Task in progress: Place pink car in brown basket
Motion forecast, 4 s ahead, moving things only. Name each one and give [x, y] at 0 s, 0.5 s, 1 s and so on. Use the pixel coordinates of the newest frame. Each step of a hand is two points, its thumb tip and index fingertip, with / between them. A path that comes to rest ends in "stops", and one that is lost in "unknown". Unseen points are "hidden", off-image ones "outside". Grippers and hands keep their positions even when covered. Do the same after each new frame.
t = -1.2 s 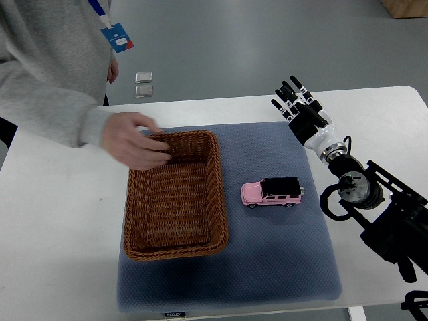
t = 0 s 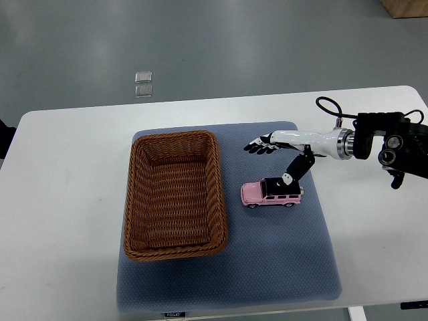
pink toy car: [272, 193] [272, 193] [273, 193] [281, 165] [253, 151] [213, 156] [176, 164] [171, 180] [179, 190]
black and white robot hand: [282, 183]/[245, 149] [278, 202]/[254, 166] [284, 205]/[266, 177] [292, 174]/[276, 148] [264, 161]/[250, 132] [225, 166]/[210, 136] [187, 174]/[173, 143] [183, 183]/[168, 152] [194, 163]/[172, 125]

